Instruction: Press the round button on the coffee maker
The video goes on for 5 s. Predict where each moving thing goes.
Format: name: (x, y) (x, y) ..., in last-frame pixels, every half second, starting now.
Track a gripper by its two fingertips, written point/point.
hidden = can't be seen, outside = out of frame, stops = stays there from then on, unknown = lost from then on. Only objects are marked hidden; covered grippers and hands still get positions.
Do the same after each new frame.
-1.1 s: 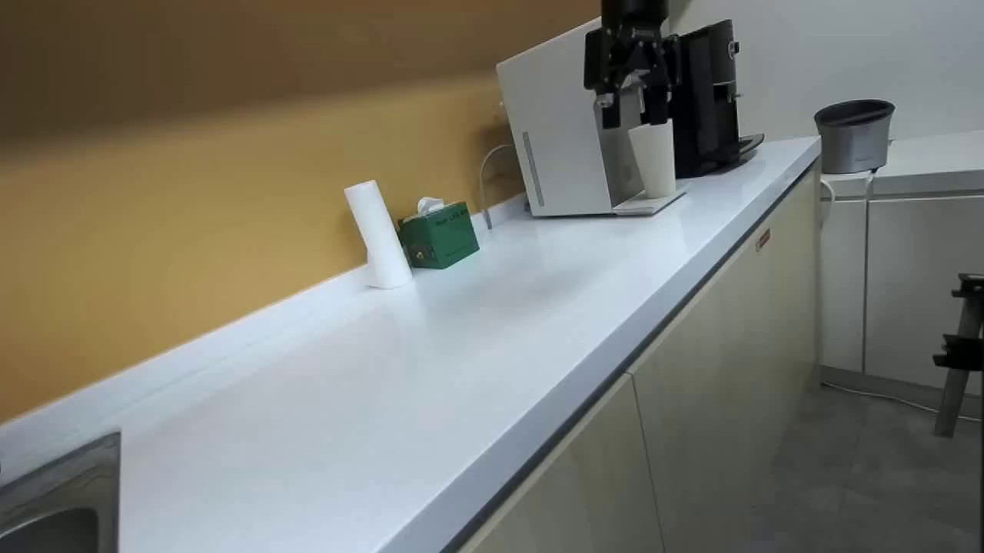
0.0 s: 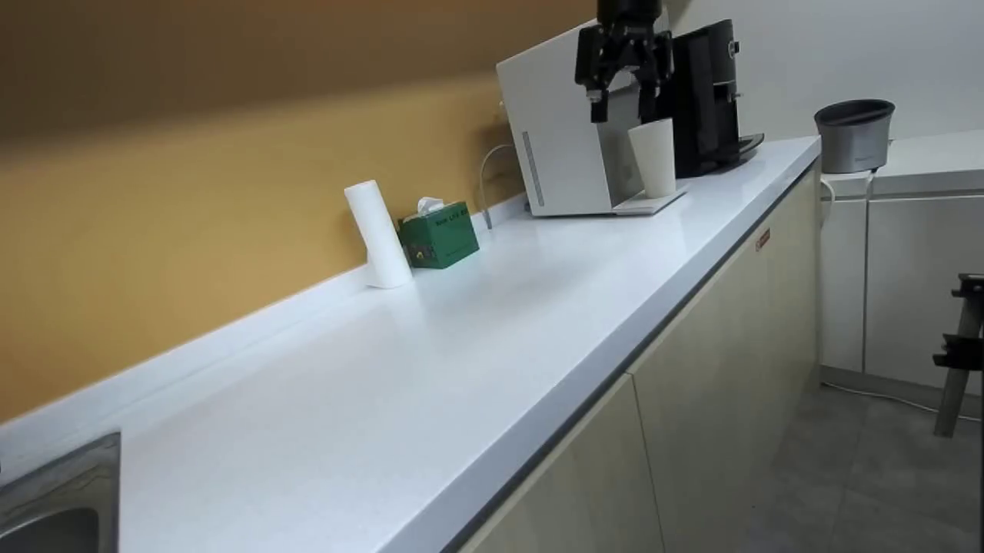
gripper: (641, 119)/(600, 123) (651, 89)/(610, 97) (662, 70)/(621, 79) (657, 72)/(624, 76) (661, 42)/(650, 43) (658, 49)/(658, 49) (666, 51)/(666, 51) (672, 54)/(671, 54) (665, 64)/(665, 64) stops

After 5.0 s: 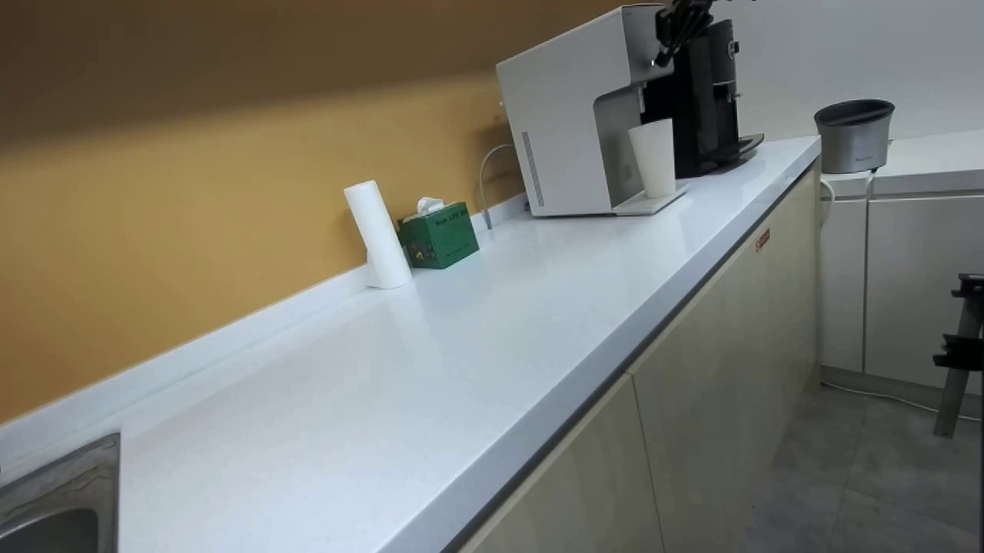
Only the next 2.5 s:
gripper: (659, 64)/(658, 64) (656, 66)/(656, 66) (655, 67)/(655, 67) (658, 65)/(658, 65) (689, 39)/(679, 42) (717, 26)/(691, 33)

